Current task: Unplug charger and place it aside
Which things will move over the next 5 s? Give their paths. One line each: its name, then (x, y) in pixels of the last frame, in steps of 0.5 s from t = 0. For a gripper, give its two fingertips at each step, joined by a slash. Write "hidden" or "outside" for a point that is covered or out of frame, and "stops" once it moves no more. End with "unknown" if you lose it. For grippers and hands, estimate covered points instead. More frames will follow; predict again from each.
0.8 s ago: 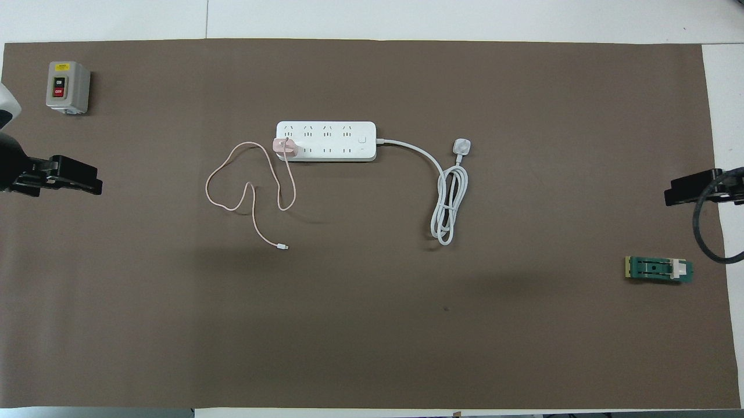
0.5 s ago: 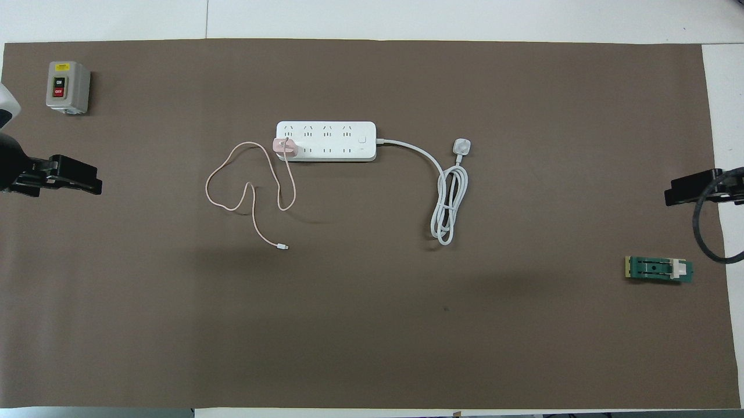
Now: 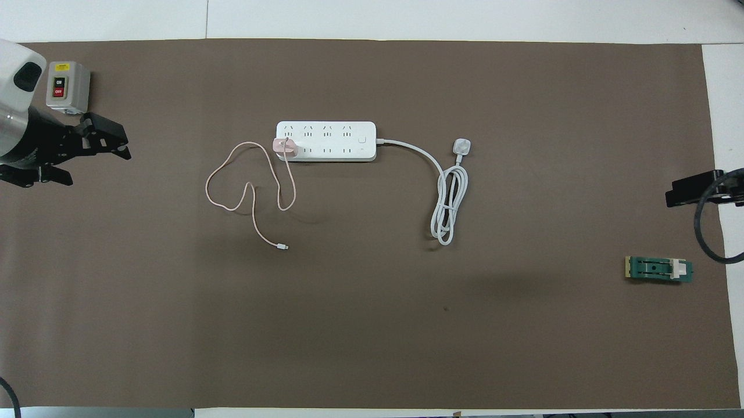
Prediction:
pink charger with cable: (285, 146) (285, 146) (285, 146) (285, 146) (285, 146) (285, 146) (285, 146) (285, 146) (283, 145) (271, 145) (231, 149)
robot's left gripper: (122, 153)/(68, 177) (191, 111)/(168, 157) (254, 125)/(251, 168) (280, 138)/(282, 177) (283, 139)/(285, 176) (283, 141)/(284, 159) (283, 141)/(284, 155) (283, 141)/(284, 155) (283, 141)/(283, 155) (254, 129)/(253, 144) (237, 143)/(224, 153)
robot's right gripper: (734, 198)/(671, 199) (639, 211)/(586, 196) (477, 198)/(450, 160) (392, 176)/(379, 133) (366, 164)/(358, 125) (364, 158)/(358, 120) (361, 161)/(356, 124) stops

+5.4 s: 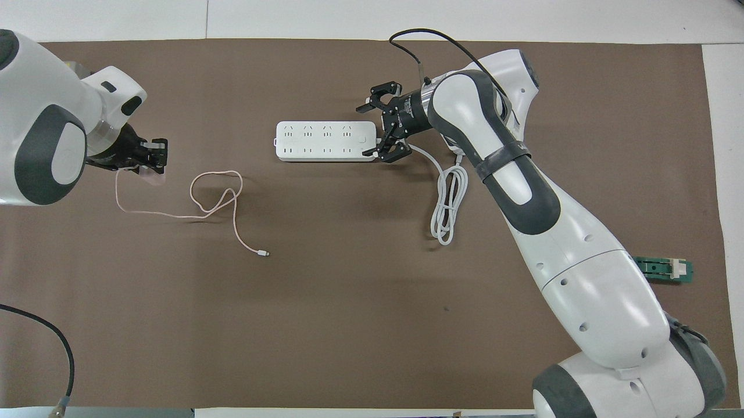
pink charger with cable: (151, 173) (115, 185) (100, 198) stops
robot's left gripper: (160, 166)/(144, 168) (93, 193)/(65, 193) (44, 162)/outside (61, 164)/(0, 177) (61, 167)/(1, 183) (65, 166)/(3, 182) (80, 186)/(18, 193) (86, 198)/(25, 204) (92, 203)/(32, 208) (99, 201)/(40, 205) (106, 201)/(47, 205)
robot's right gripper: (363, 153)/(357, 113) (440, 164)/(422, 123) (545, 167)/(506, 135) (661, 154)/(612, 145) outside/(686, 164) outside/(707, 208) outside/(700, 202) outside/(692, 200) outside/(699, 194) stops

